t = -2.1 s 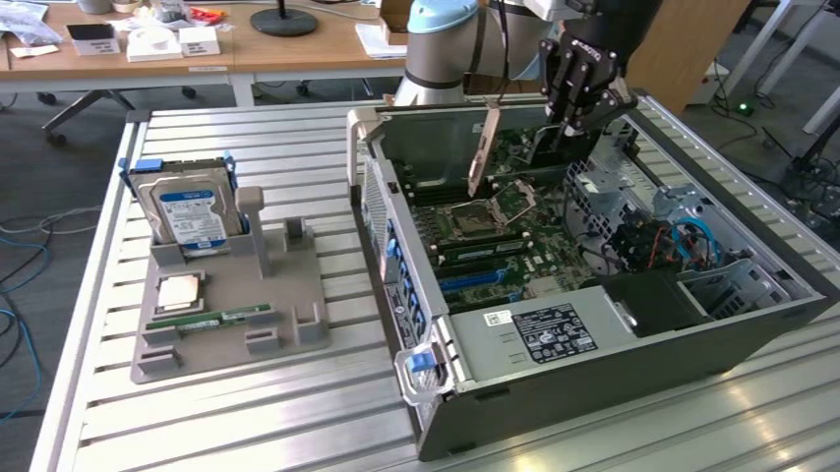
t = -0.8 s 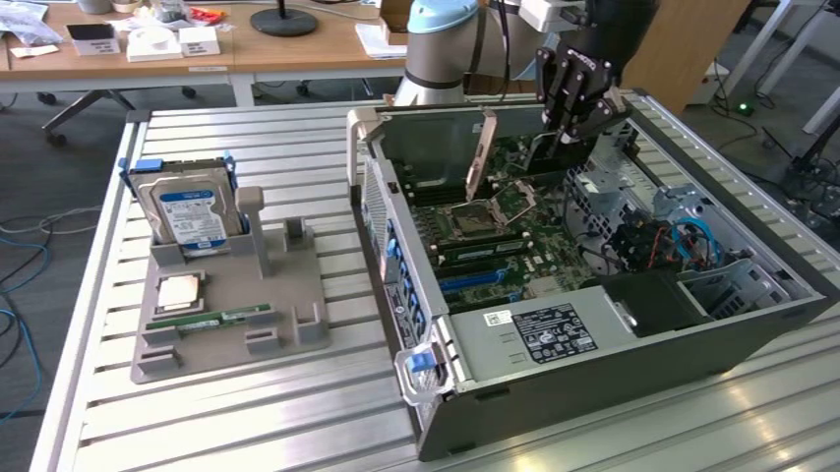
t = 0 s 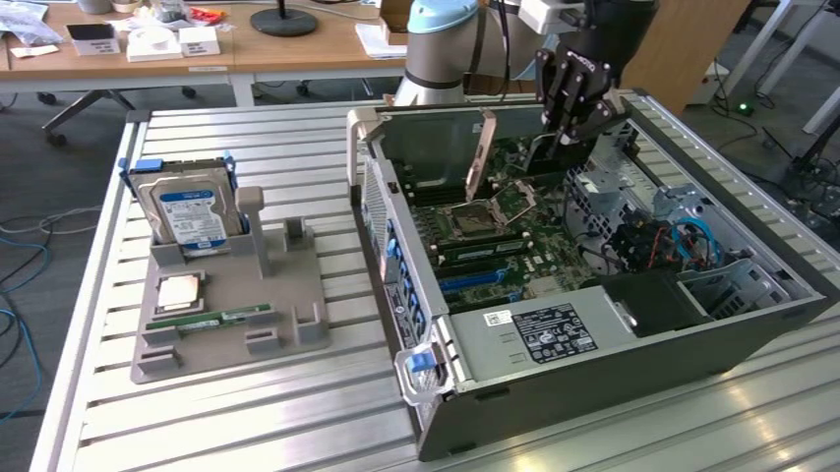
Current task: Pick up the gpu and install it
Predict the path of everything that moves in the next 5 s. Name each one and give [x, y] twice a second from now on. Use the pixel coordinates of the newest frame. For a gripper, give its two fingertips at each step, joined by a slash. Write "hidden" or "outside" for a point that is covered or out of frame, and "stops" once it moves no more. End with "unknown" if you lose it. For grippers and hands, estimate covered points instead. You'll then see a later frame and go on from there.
graphics card with metal bracket: [530, 152] [530, 152] [530, 154] [529, 156] [527, 158] [527, 161] [526, 163] [527, 165] stops
gripper: [546, 146]/[554, 155] [546, 147]/[554, 156] [545, 148]/[553, 157] [545, 150]/[552, 159] [544, 152]/[551, 161] [542, 155]/[550, 165] [542, 158]/[549, 167] [543, 159]/[550, 168] [545, 162]/[552, 171] stops

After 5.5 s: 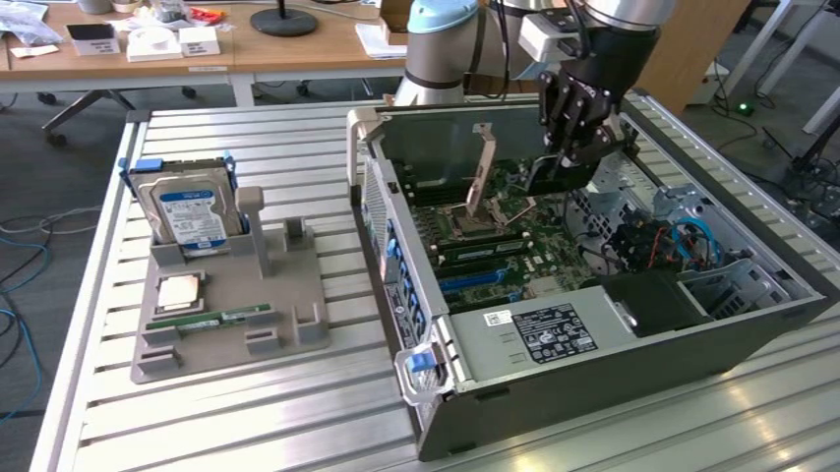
graphics card with metal bracket: [533, 170] [535, 174] [536, 176] [537, 178] [538, 180] [538, 181] [537, 183] [535, 186] stops
gripper: [548, 167]/[555, 176] [550, 170]/[558, 180] [552, 173]/[560, 183] [553, 174]/[561, 184] [554, 176]/[562, 186] [554, 176]/[562, 186] [553, 178]/[561, 188] [552, 182]/[559, 192] stops

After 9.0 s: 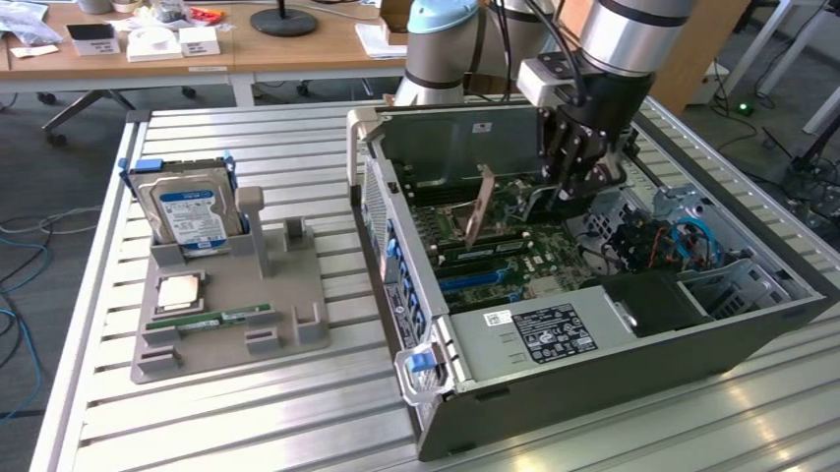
graphics card with metal bracket: [530, 202] [529, 204] [527, 207] [526, 209] [523, 213] [520, 215] [518, 216] stops
gripper: [546, 197]/[553, 207] [546, 199]/[553, 209] [544, 201]/[551, 211] [542, 205]/[549, 215] [540, 208]/[547, 218] [537, 211]/[543, 221] [535, 212]/[541, 222] stops

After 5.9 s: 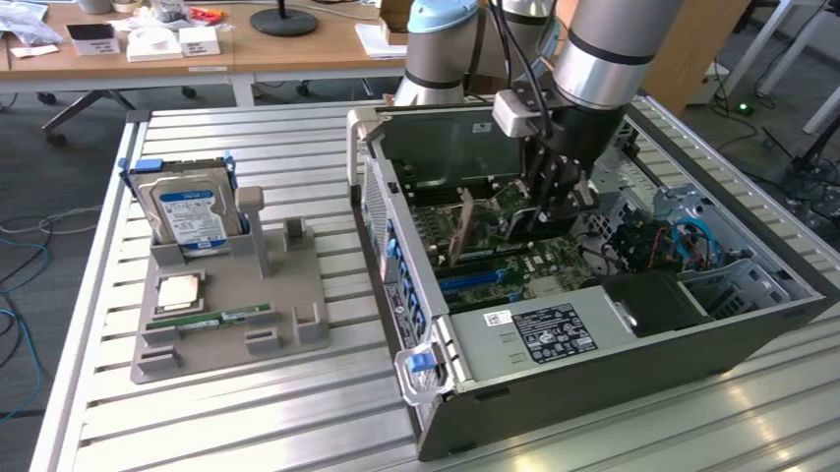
graphics card with metal bracket: [511, 222] [509, 223] [507, 224] [505, 226] [503, 228] [499, 230] [497, 231] stops
gripper: [529, 217]/[535, 227] [528, 219]/[534, 229] [526, 219]/[532, 229] [522, 220]/[528, 230] [521, 222]/[526, 233] [519, 224]/[524, 234] [514, 225]/[520, 235] [512, 226]/[518, 236] stops

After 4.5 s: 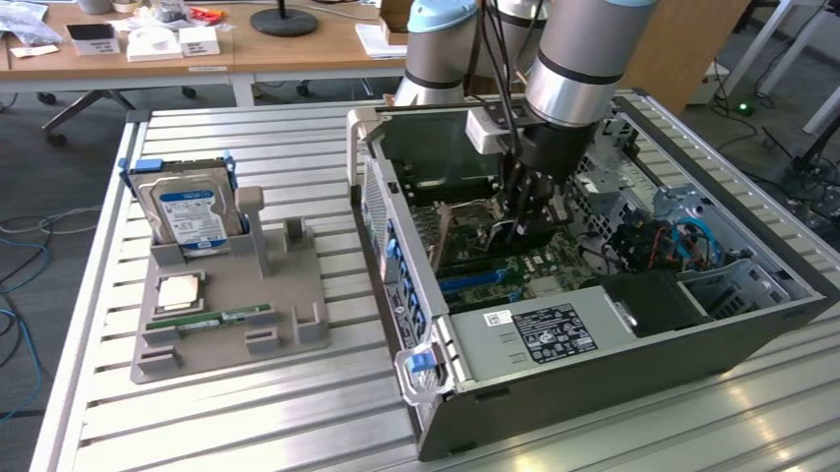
graphics card with metal bracket: [492, 233] [492, 233] [491, 234] [489, 236] [488, 238] [485, 240] [485, 242] [482, 244] stops
gripper: [508, 229]/[514, 239] [508, 229]/[514, 239] [507, 230]/[512, 240] [506, 231]/[511, 242] [504, 233]/[509, 243] [502, 235]/[507, 245] [500, 237]/[505, 247] [498, 238]/[504, 248] stops

